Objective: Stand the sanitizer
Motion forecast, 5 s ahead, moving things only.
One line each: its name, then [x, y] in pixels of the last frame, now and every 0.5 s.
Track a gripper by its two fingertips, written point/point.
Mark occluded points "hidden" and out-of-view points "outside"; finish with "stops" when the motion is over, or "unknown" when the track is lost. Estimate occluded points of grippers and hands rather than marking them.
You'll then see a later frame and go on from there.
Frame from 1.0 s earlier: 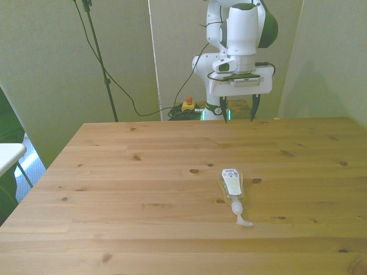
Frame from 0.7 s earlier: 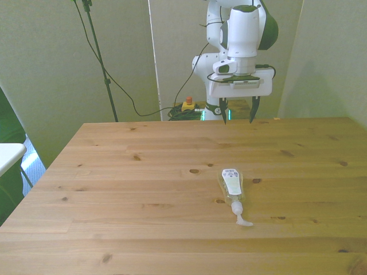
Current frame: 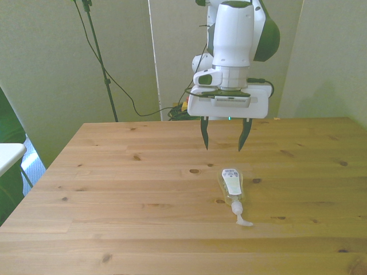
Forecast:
clear sanitizer pump bottle: [233, 192] [233, 192] [233, 192] [233, 192] [233, 192] [232, 192] [232, 191] [232, 189] [219, 189] [204, 187] [202, 190]
robot gripper: [207, 150]/[239, 151] [220, 183]/[256, 184] [225, 214]/[261, 217] [226, 216]/[254, 218] [227, 218]/[247, 219] [228, 220]/[240, 220] [222, 206]/[232, 209] [215, 192]/[224, 198] [200, 179]/[207, 186] [191, 165]/[196, 173] [189, 167]/[195, 177]

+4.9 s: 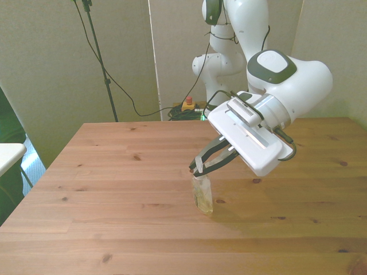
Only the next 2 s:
robot gripper: [189, 168]/[194, 176] [186, 166]/[197, 182] [186, 165]/[204, 187] [195, 159]/[221, 179] [212, 150]/[242, 162]

